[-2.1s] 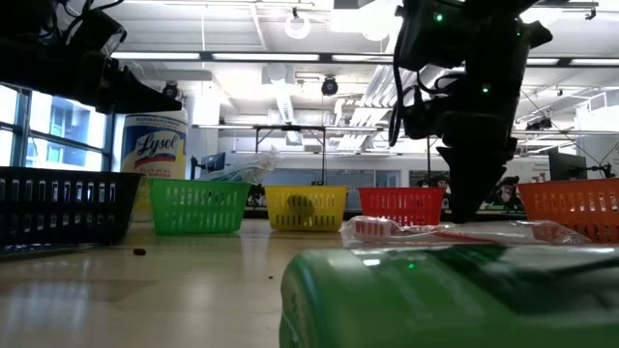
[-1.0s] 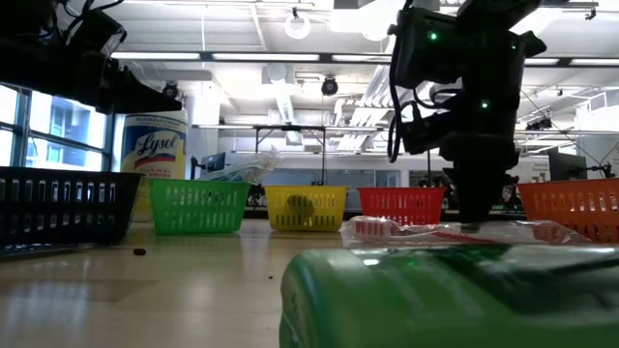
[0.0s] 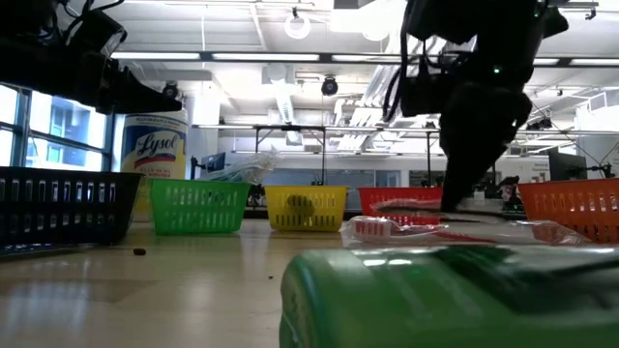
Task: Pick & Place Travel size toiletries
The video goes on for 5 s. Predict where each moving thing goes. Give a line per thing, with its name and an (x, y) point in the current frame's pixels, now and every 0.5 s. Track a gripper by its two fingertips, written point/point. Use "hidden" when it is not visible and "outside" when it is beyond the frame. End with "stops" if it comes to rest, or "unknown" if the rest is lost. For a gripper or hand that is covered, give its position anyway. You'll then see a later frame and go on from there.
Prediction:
black comb: (438, 210) (411, 168) (400, 119) (425, 93) (459, 120) (470, 140) (477, 129) (484, 119) (490, 110) stops
robot's right gripper: (446, 211)/(446, 211) (425, 184)/(425, 184) (393, 106)/(393, 106) (437, 75)/(437, 75) (467, 117)/(467, 117) (474, 140)/(474, 140) (487, 122)/(486, 122) (498, 107)/(498, 107) (499, 108)/(499, 108) (499, 109)/(499, 109) (499, 115)/(499, 115)

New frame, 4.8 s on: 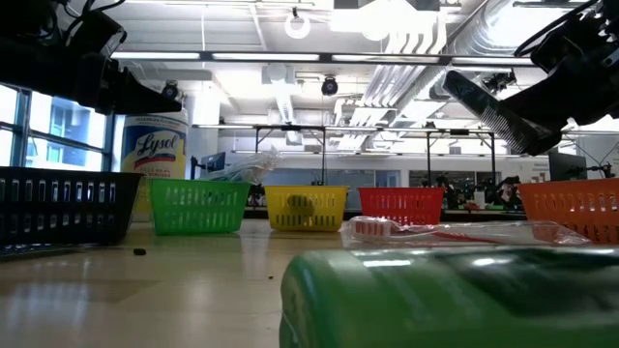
black comb: (490, 111) (489, 118) (466, 100) (430, 102) (416, 111) (413, 123) (406, 148) (402, 171) (399, 184) (397, 192) (396, 194)
robot's right gripper: (499, 110)/(499, 110) (499, 118)/(499, 118) (473, 97)/(473, 97) (435, 99)/(435, 99) (420, 109)/(420, 109) (420, 122)/(420, 122) (408, 146)/(408, 146) (418, 170)/(417, 169) (407, 184)/(407, 184) (407, 189)/(407, 189) (407, 191)/(407, 191)

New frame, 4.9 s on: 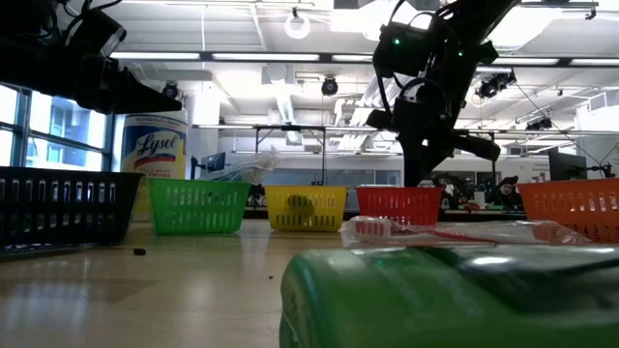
robot's right gripper: (407, 191)/(407, 191) (407, 192)/(407, 192) (411, 193)/(405, 191) (400, 165)/(388, 158) outside outside outside (520, 12)/(520, 12) (511, 40)/(511, 40) (507, 60)/(507, 60) (505, 61)/(505, 61)

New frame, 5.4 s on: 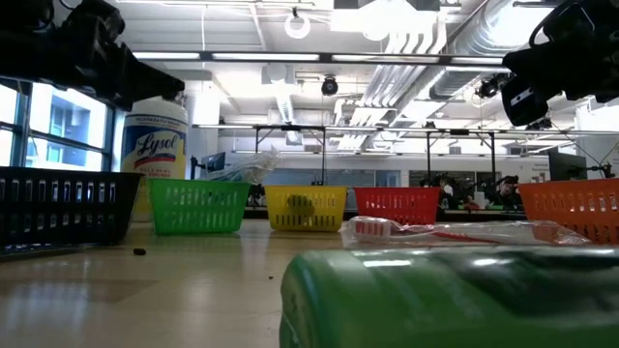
small green bottle: (469, 307) (469, 307) (469, 307) (469, 307) (469, 307) (459, 304) (407, 286) (356, 268) (351, 266) (359, 268) (367, 269)
robot's left gripper: (183, 84)/(183, 84) (189, 72)/(189, 72) (257, 57)/(254, 52) outside (478, 15)/outside (573, 118)/outside (487, 283)/(581, 294) (379, 291)/(381, 324) (423, 233)/(427, 250) (356, 180)/(351, 177) (339, 227)/(328, 233)
robot's right gripper: (505, 61)/(505, 61) (505, 62)/(505, 62) (505, 67)/(505, 67) (505, 88)/(505, 88) (505, 94)/(505, 94) (501, 97)/(501, 97) (499, 102)/(499, 102) stops

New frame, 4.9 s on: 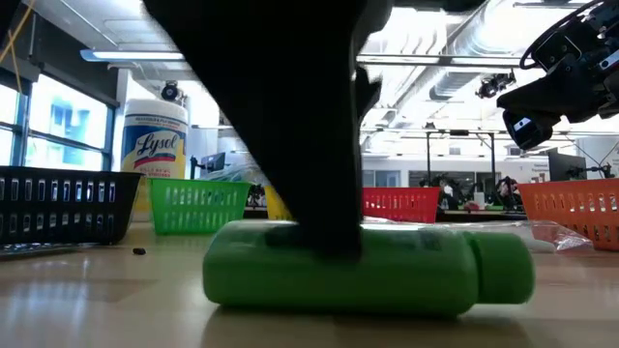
small green bottle: (365, 269) (374, 268) (378, 216) hidden hidden (174, 14) (169, 32) (163, 61) (164, 84) stops
robot's left gripper: (338, 217)/(327, 220) (326, 276)/(311, 302) (329, 245)/(306, 256) outside outside (208, 2)/outside (173, 30)/(165, 20) (174, 83)/(169, 74) (173, 99)/(168, 92) (172, 104)/(168, 97) (172, 106)/(168, 98)
robot's right gripper: (500, 103)/(500, 103) (500, 103)/(500, 103) (500, 103)/(500, 103) (499, 100)/(499, 101) (500, 101)/(500, 101) (498, 94)/(498, 94) (497, 87)/(497, 87) (496, 87)/(496, 87) (496, 87)/(496, 88) (493, 89)/(492, 89) (490, 82)/(490, 82)

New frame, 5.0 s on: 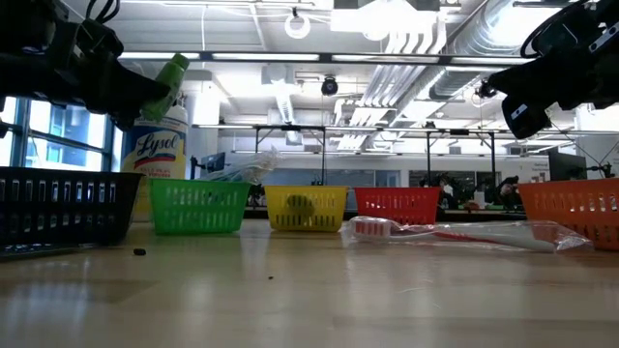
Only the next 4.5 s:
small green bottle: (165, 88) (165, 89) (166, 93) (166, 98) (171, 86) (186, 79) (214, 43) (242, 76) (270, 108) (298, 144)
robot's left gripper: (172, 106)/(168, 98) (172, 106)/(168, 99) (173, 114)/(171, 105) (173, 114)/(171, 105) (179, 97)/(177, 87) (193, 89)/(192, 79) (219, 57)/(219, 47) (242, 73)/(246, 64) (274, 94)/(282, 87) (299, 149)/(309, 142)

